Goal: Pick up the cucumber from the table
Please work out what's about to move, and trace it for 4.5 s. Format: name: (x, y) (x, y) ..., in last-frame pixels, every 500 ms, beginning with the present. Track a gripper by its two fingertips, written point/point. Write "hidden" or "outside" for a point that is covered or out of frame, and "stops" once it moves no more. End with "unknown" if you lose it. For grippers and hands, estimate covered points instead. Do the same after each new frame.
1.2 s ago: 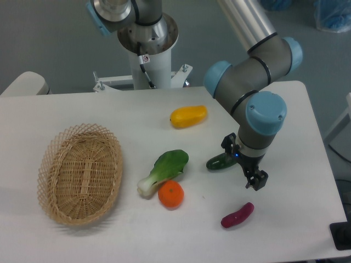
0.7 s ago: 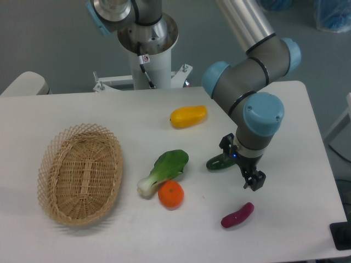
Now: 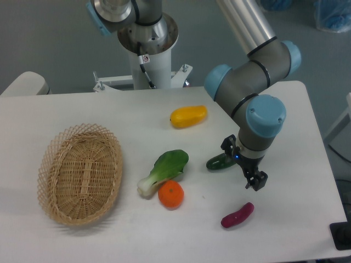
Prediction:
dark green cucumber: (230, 158) (230, 158) (230, 158) (230, 158) (233, 159) (239, 166) (243, 180) (246, 195) (250, 210) (248, 212)
gripper: (249, 186)/(229, 162) (246, 181)/(229, 157) (245, 172)/(230, 148) (239, 169)/(224, 147) (237, 163)/(231, 154) (242, 168)/(236, 160) (248, 182)/(241, 174) (246, 203)/(238, 194) (257, 216)/(249, 206) (253, 216)/(245, 206)

